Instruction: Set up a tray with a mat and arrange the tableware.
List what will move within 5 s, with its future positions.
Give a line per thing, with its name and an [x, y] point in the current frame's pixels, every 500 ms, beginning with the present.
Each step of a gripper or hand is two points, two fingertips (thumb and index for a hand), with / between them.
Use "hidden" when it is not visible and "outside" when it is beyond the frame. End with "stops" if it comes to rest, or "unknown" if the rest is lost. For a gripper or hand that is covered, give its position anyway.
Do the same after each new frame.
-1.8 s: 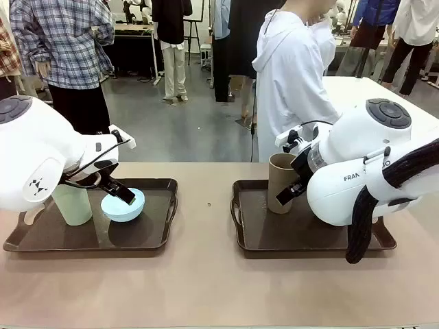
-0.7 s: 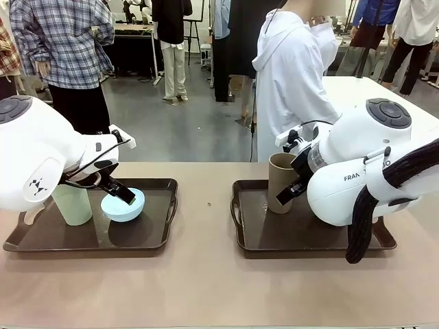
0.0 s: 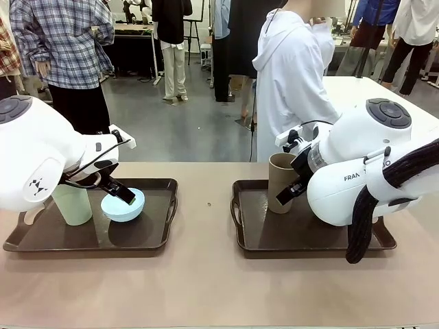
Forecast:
teal cloth mat: hidden hidden hidden hidden hidden hidden [351, 110] [342, 113] [329, 116] [306, 124] [289, 134]
hand on the left: outside outside outside outside outside outside [352, 109]/[356, 114] [337, 111]/[340, 115] [320, 112]/[321, 117] [294, 118]/[294, 124] [274, 126]/[272, 132]
hand on the right: [314, 19]/[320, 15] outside outside outside outside outside outside outside outside [310, 115]/[312, 121] [302, 125]/[302, 132]
robot's left gripper: [131, 202]/[109, 187] [131, 202]/[109, 187] [123, 205]/[101, 188] [84, 239]/[63, 216] [84, 235]/[62, 213] [61, 207]/[47, 196] outside outside outside outside outside
robot's right gripper: [303, 186]/[279, 201] [303, 185]/[280, 201] [320, 179]/[293, 192] [365, 202]/[332, 218] [368, 205]/[334, 222] [383, 208]/[352, 212] outside/[431, 195] outside outside outside outside

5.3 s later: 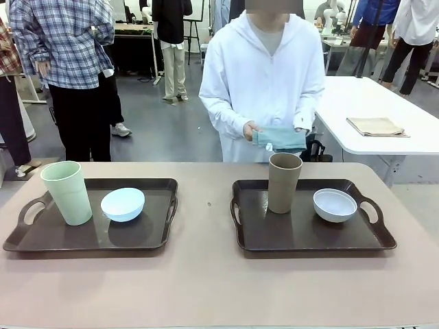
teal cloth mat: [279, 139] [293, 147] [295, 150] [294, 148] [288, 142] [272, 139] [264, 138] [268, 137] [268, 137] [268, 142] [270, 144]
hand on the left: [261, 130]/[259, 136] [271, 135]/[267, 142] [273, 139]/[268, 145] [272, 136]/[267, 142] [266, 129]/[262, 135] [261, 119]/[257, 124] [264, 114]/[260, 119] [273, 110]/[271, 117] [278, 108]/[278, 117] [277, 112]/[277, 120] [272, 118]/[275, 124]
hand on the right: [297, 130]/[296, 138] [312, 137]/[312, 145] [316, 142]/[315, 149] [315, 139]/[315, 146] [311, 133]/[312, 141] [299, 126]/[298, 134] [282, 110]/[283, 122] [271, 97]/[279, 114] [277, 102]/[283, 113] [280, 110]/[282, 117] [281, 115]/[284, 120]
robot's left gripper: outside outside outside outside outside outside outside [88, 153]/[83, 142] [148, 167]/[138, 151] [147, 165]/[137, 150] [175, 166]/[171, 148]
robot's right gripper: outside outside outside outside outside outside outside [428, 214]/[397, 192] [416, 214]/[382, 195] [416, 216]/[382, 196] [398, 215]/[365, 198]

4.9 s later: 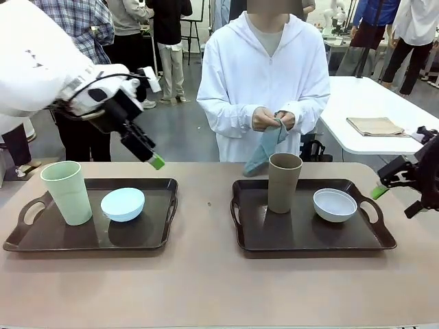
teal cloth mat: [268, 147] [278, 138] [283, 139] [289, 134] [281, 122] [272, 108] [269, 115] [274, 120] [276, 122] [280, 120] [280, 126]
hand on the left: [276, 119]/[279, 125] [262, 115]/[264, 122] [256, 118]/[257, 124] [237, 120]/[237, 126] [235, 79]/[234, 86] [260, 50]/[257, 58] [285, 56]/[280, 62] [288, 67]/[282, 71] [287, 74]/[280, 77] [294, 69]/[285, 75] [288, 78]/[282, 84]
hand on the right: [277, 115]/[281, 121] [295, 113]/[298, 120] [311, 113]/[314, 121] [335, 112]/[342, 119] [325, 124]/[331, 128] [305, 131]/[310, 137] [296, 102]/[298, 108] [291, 79]/[285, 82] [292, 78]/[286, 83] [292, 72]/[287, 77] [292, 87]/[284, 90]
robot's left gripper: [163, 166]/[157, 149] [220, 167]/[219, 147] [247, 168]/[246, 150] [248, 167]/[247, 148] [251, 183]/[254, 163] [258, 193]/[260, 174] [259, 193]/[261, 174] [266, 195]/[267, 176] [273, 195]/[273, 176] [279, 198]/[278, 180] [282, 202]/[282, 184]
robot's right gripper: [405, 216]/[372, 198] [383, 215]/[350, 199] [376, 215]/[341, 202] [378, 214]/[343, 200] [373, 206]/[339, 193] [366, 211]/[332, 200] [366, 211]/[332, 199] [371, 211]/[336, 202] [373, 212]/[339, 204] [370, 212]/[338, 205] [358, 212]/[338, 207]

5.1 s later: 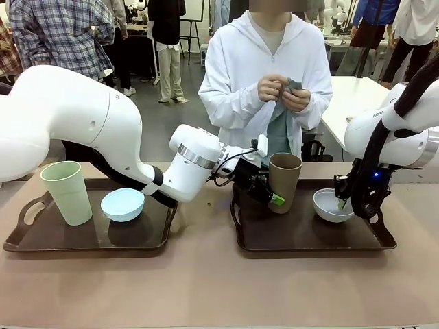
brown cup: [283, 182] [283, 182] [284, 181] [287, 151] [291, 109] [291, 113] stops
white bowl: [335, 205] [331, 204] [330, 204] [339, 184] [363, 148] stops
teal cloth mat: [280, 127] [278, 125] [275, 121] [279, 123] [276, 130] [280, 129] [282, 119] [285, 112] [298, 161] [308, 201] [310, 216]
hand on the left: [287, 80]/[282, 86] [283, 75]/[279, 82] [277, 68]/[274, 73] [277, 71]/[274, 77] [274, 74]/[272, 80] [267, 76]/[266, 83] [241, 68]/[239, 74] [227, 68]/[228, 76] [231, 149]/[234, 159] [240, 206]/[239, 223] [239, 204]/[235, 220]
hand on the right: [292, 90]/[283, 93] [287, 88]/[280, 94] [289, 84]/[287, 93] [288, 91]/[284, 98] [292, 91]/[289, 98] [309, 82]/[305, 89] [337, 61]/[328, 67] [353, 56]/[345, 63] [375, 134]/[372, 146] [396, 199]/[403, 215] [376, 202]/[388, 211]
robot's left gripper: [283, 202]/[282, 184] [288, 205]/[288, 187] [287, 202]/[287, 186] [286, 174]/[287, 155] [292, 141]/[289, 120] stops
robot's right gripper: [356, 212]/[339, 208] [348, 210]/[346, 210] [347, 209]/[345, 209] [362, 188]/[360, 187] [386, 156]/[384, 156] stops

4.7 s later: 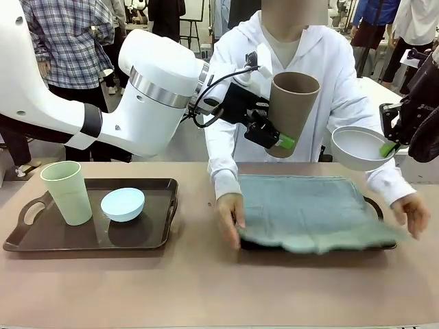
brown cup: [291, 113] [291, 113] [291, 113] [291, 113] [286, 118] [267, 146] [268, 172] [272, 180] [275, 185] [278, 190] [278, 189]
white bowl: [363, 148] [363, 148] [363, 148] [363, 148] [361, 154] [348, 182] [334, 195] [331, 199] [329, 202] [327, 205] [327, 206]
hand on the left: [242, 226]/[237, 247] [237, 189]/[233, 202] [228, 168]/[223, 176] [217, 159]/[211, 164] outside outside outside outside outside outside [334, 132]/[332, 138]
hand on the right: [401, 222]/[416, 238] [359, 188]/[369, 192] [324, 168]/[331, 169] [300, 159]/[304, 163] outside outside outside outside outside outside outside
robot's left gripper: [291, 144]/[288, 122] [291, 144]/[288, 122] [291, 144]/[288, 122] [291, 144]/[288, 122] [291, 144]/[287, 123] [272, 172]/[269, 154] [274, 196]/[273, 179] [276, 202]/[276, 185] [279, 211]/[279, 194] stops
robot's right gripper: [386, 155]/[384, 155] [386, 155]/[384, 155] [386, 155]/[384, 155] [386, 155]/[384, 155] [386, 156]/[383, 156] [367, 191]/[365, 191] [350, 202]/[348, 201] [349, 206]/[347, 206] [347, 209]/[345, 208] [351, 212]/[338, 208] [353, 213]/[333, 208]

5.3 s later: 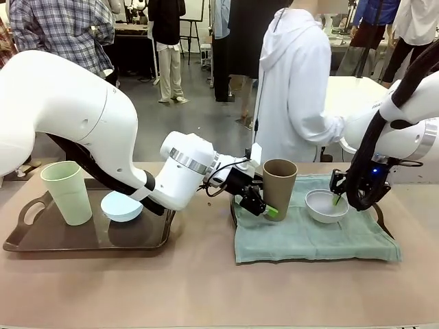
beige cloth mat: hidden hidden hidden [361, 123] [342, 121] [323, 120] [284, 122] [236, 124] [187, 126] [154, 131] [148, 136]
hand on the left: outside outside outside [366, 124]/[369, 129] [339, 120]/[340, 126] [312, 116]/[312, 122] [265, 113]/[264, 120] [220, 113]/[217, 118] [175, 113]/[170, 116] [144, 117]/[137, 117] [138, 122]/[130, 121]
hand on the right: outside [352, 101]/[355, 108] outside [356, 110]/[363, 112] [340, 107]/[346, 111] [324, 105]/[329, 109] [297, 109]/[302, 114] [252, 114]/[256, 120] [204, 120]/[206, 126] [173, 128]/[174, 133] [169, 134]/[170, 139]
robot's left gripper: [276, 214]/[277, 194] [260, 212]/[258, 194] [213, 209]/[203, 195] [193, 181]/[168, 170] [206, 176]/[175, 167] [205, 175]/[174, 166] [205, 175]/[174, 166] [153, 171]/[124, 164] [55, 169]/[25, 166] [44, 166]/[14, 167] outside
robot's right gripper: [362, 209]/[332, 201] [375, 206]/[340, 198] [384, 198]/[348, 192] [389, 192]/[352, 186] [389, 192]/[352, 186] [389, 192]/[352, 186] [389, 192]/[352, 186] [412, 195]/[373, 185] outside/[416, 194] outside/[420, 187] outside

